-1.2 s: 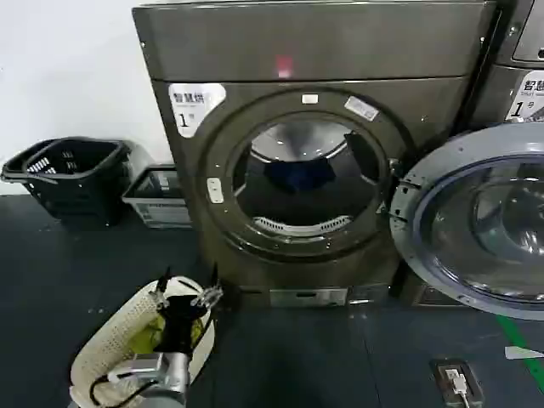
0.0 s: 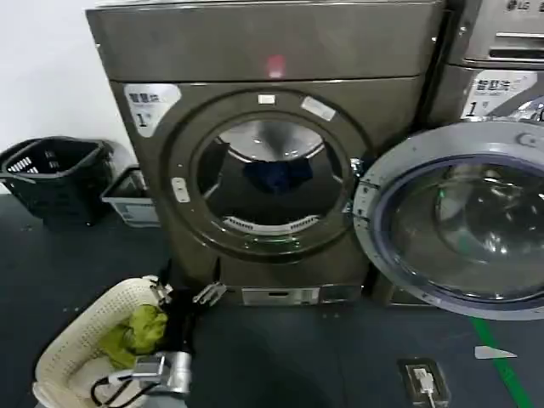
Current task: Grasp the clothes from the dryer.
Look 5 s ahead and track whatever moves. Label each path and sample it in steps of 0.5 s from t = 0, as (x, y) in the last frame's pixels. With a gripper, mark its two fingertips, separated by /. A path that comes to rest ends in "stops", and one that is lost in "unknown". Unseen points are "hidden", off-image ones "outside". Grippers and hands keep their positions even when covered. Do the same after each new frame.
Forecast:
dark blue garment: (277, 174) (264, 174) (251, 174) (245, 176) (244, 181) (243, 185) (242, 191) (239, 199) (235, 209) hidden hidden
robot's left gripper: (176, 263)/(213, 261) (179, 264)/(215, 263) (179, 262)/(216, 261) (180, 259)/(217, 258) (180, 259)/(217, 259) (180, 260)/(216, 259) (180, 258)/(216, 257) (180, 257)/(216, 257) (183, 257)/(219, 257) (188, 257)/(224, 257) (191, 257)/(226, 258)

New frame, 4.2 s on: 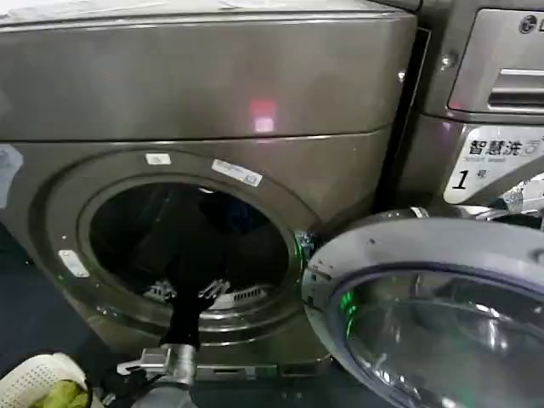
robot's left gripper: (186, 257)/(221, 257) (190, 257)/(225, 258) (192, 257)/(227, 258) (194, 254)/(228, 255) (199, 225)/(229, 225) (206, 201)/(232, 203) (250, 201)/(266, 218) (240, 234)/(245, 255) (221, 248)/(223, 269) (220, 253)/(220, 253) (227, 245)/(227, 245)

